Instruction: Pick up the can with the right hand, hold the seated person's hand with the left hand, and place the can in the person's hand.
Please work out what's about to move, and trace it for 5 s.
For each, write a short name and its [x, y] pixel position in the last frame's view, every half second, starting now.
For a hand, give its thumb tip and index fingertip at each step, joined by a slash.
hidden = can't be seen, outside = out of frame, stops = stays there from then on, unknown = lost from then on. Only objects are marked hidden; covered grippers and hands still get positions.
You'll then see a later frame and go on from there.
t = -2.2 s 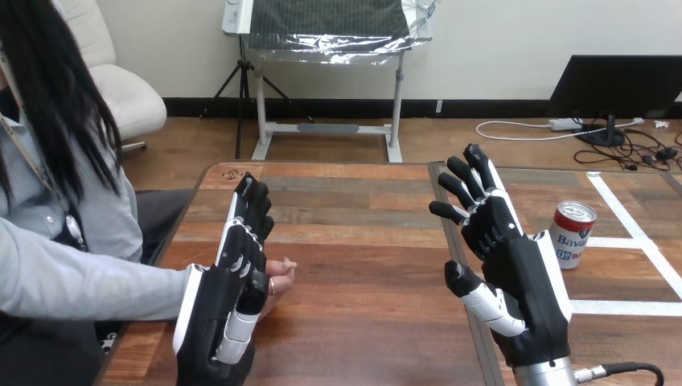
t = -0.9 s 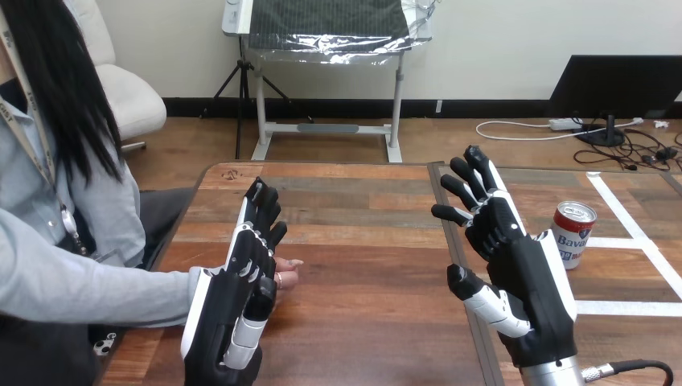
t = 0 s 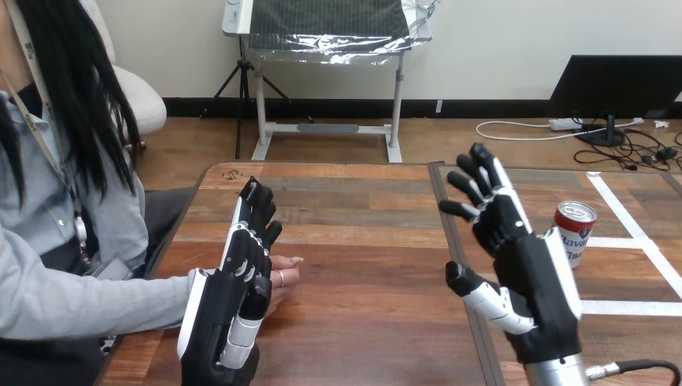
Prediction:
right robot hand: [450, 264]/[475, 145] [481, 227]/[527, 107] [526, 178]/[597, 57] [572, 147]/[643, 41] [587, 133]/[665, 39] [592, 124]/[675, 46] [598, 122]/[680, 58] [584, 141]/[667, 91] [566, 163]/[650, 125] [559, 177]/[639, 145] [555, 181]/[634, 152]

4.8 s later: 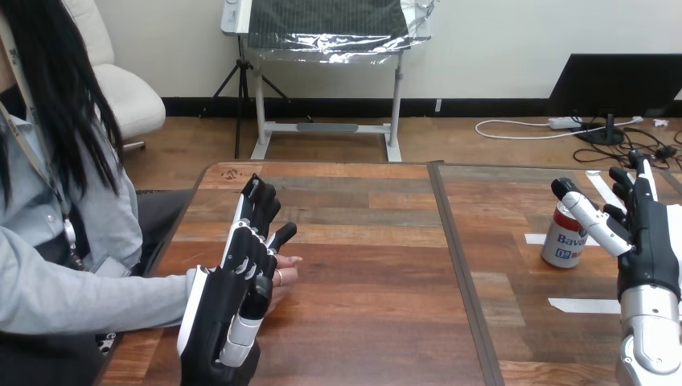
left robot hand: [264, 276]/[255, 174] [263, 277]/[254, 175] [263, 278]/[256, 175] [261, 278]/[253, 175] [258, 278]/[250, 175] [260, 279]/[254, 175] [255, 275]/[250, 173] stops
right robot hand: [555, 181]/[634, 152] [554, 181]/[633, 152] [551, 183]/[629, 159] [548, 193]/[623, 172] [542, 205]/[615, 184] [540, 209]/[614, 191] [540, 208]/[614, 191] [538, 204]/[609, 189] [536, 204]/[606, 190] [533, 205]/[603, 191] [530, 201]/[600, 187]

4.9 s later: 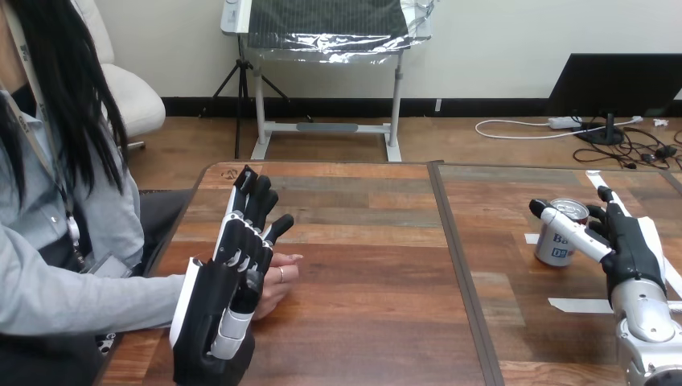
red and white Bavaria can: [563, 232] [562, 232] [561, 233] [559, 234] [548, 237] [542, 239] stops
right robot hand: [531, 202]/[601, 188] [529, 200]/[598, 186] [527, 205]/[595, 188] [526, 209]/[593, 190] [523, 220]/[575, 196] [525, 224]/[569, 200] [533, 224]/[571, 207] [537, 222]/[572, 210] [538, 221]/[573, 210] [532, 223]/[570, 206] [521, 227]/[572, 204]

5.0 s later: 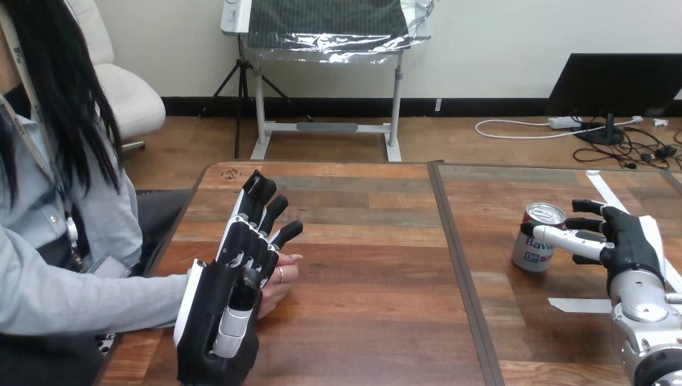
red and white Bavaria can: [539, 237] [539, 237] [539, 237] [539, 237] [539, 237] [534, 238] [532, 238] [530, 238] [523, 239] [517, 241] [506, 246]
right robot hand: [521, 227]/[572, 204] [513, 224]/[576, 200] [505, 223]/[578, 198] [503, 222]/[574, 198] [501, 223]/[571, 198] [497, 221]/[568, 191] [494, 213]/[567, 180] [492, 206]/[567, 170] [486, 209]/[551, 175] [481, 217]/[539, 183] [480, 223]/[538, 189]

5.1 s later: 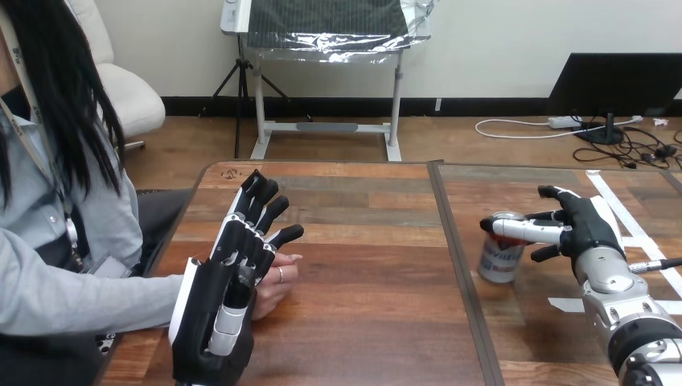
right robot hand: [481, 224]/[538, 190] [476, 236]/[527, 198] [477, 238]/[521, 203] [477, 239]/[518, 205] [476, 241]/[519, 205] [475, 242]/[517, 206] [475, 240]/[512, 211] [476, 238]/[511, 214] [476, 236]/[511, 214] [477, 232]/[510, 213] [477, 226]/[510, 206]

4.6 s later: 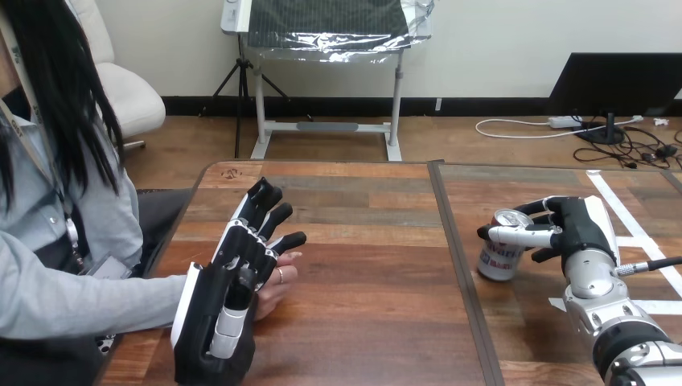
red and white Bavaria can: [504, 245] [504, 238] [504, 230] [500, 221] [496, 218] [491, 214] [486, 196] [481, 180] stops
left robot hand: [248, 269]/[263, 178] [251, 267]/[265, 177] [254, 265]/[267, 176] [289, 276]/[273, 173] [321, 289]/[271, 171] [312, 287]/[242, 170] [278, 274]/[207, 156] [259, 267]/[199, 141] [246, 280]/[206, 160] [233, 293]/[212, 184] [229, 304]/[219, 203]
right robot hand: [477, 231]/[509, 212] [477, 224]/[510, 205] [477, 217]/[511, 198] [474, 208]/[506, 188] [470, 205]/[502, 184] [466, 202]/[498, 180] [460, 188]/[493, 162] [455, 172]/[487, 143] [454, 173]/[485, 144] stops
person's hand: [302, 254]/[294, 273] [301, 254]/[294, 273] [301, 255]/[293, 274] [300, 255]/[293, 273] [300, 255]/[293, 273] [301, 255]/[293, 273] [302, 255]/[295, 273] [305, 256]/[297, 273] [311, 261]/[302, 276] [320, 268]/[308, 282] [321, 270]/[308, 283]

